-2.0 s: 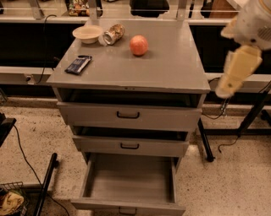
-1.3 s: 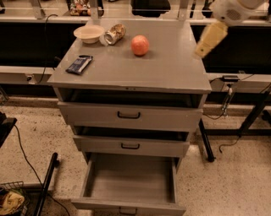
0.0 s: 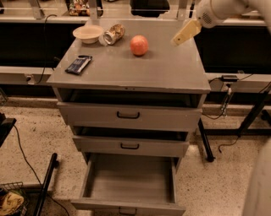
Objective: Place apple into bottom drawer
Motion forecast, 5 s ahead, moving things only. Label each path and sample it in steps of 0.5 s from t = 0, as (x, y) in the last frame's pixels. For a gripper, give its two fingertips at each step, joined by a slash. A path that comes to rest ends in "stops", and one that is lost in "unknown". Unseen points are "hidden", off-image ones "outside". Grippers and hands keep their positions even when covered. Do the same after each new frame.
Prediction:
red apple: (139, 45) (139, 45) (139, 45) (139, 45) (139, 45) (137, 45) (135, 44) (133, 41) (130, 38) (128, 36) (125, 40)
robot gripper: (173, 43)/(193, 11) (154, 40)/(176, 14) (136, 37)/(159, 17) (129, 46)/(152, 25) (122, 54)/(144, 33) (123, 52)/(139, 35) (125, 51)/(134, 38) (123, 48)/(131, 35) (121, 46)/(129, 32) (119, 45)/(127, 31) (116, 49)/(124, 35)

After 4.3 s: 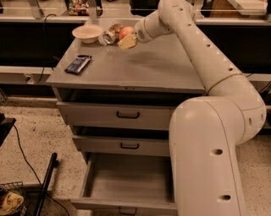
red apple: (128, 36) (127, 38) (128, 46) (129, 56) (126, 71) (125, 75) (120, 86) (120, 86) (119, 86) (103, 94) (95, 104)
robot gripper: (119, 44)/(127, 31) (118, 47)/(125, 33) (119, 55)/(127, 40) (120, 67)/(128, 49) (117, 83)/(126, 62) (116, 87)/(125, 66) (111, 98)/(120, 76) (111, 98)/(120, 75) (110, 97)/(119, 75) (98, 109)/(98, 84) (93, 121)/(89, 91)

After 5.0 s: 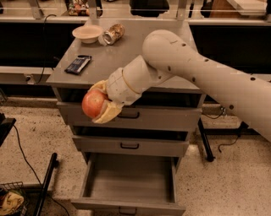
red apple: (95, 104) (100, 114) (116, 116) (117, 132) (118, 147) (119, 157) (120, 159) (124, 163) (128, 167) (131, 172) (135, 176)
robot gripper: (93, 121)/(89, 91) (96, 131)/(94, 101) (109, 131)/(113, 104) (110, 145)/(114, 120) (111, 160)/(115, 135) (112, 169)/(116, 146) (113, 170)/(116, 147) (117, 173)/(122, 152) (121, 177)/(126, 157) (125, 181)/(130, 162) (129, 184)/(135, 167)

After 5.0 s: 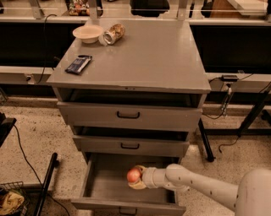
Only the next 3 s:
red apple: (135, 176) (138, 180) (140, 181) (142, 179) hidden (165, 180) (164, 181)
robot gripper: (129, 184)/(135, 167) (132, 188)/(139, 171) (134, 189)/(141, 173) (135, 188)/(145, 170) (133, 195)/(149, 166) (134, 196)/(149, 167) (138, 198)/(152, 166)

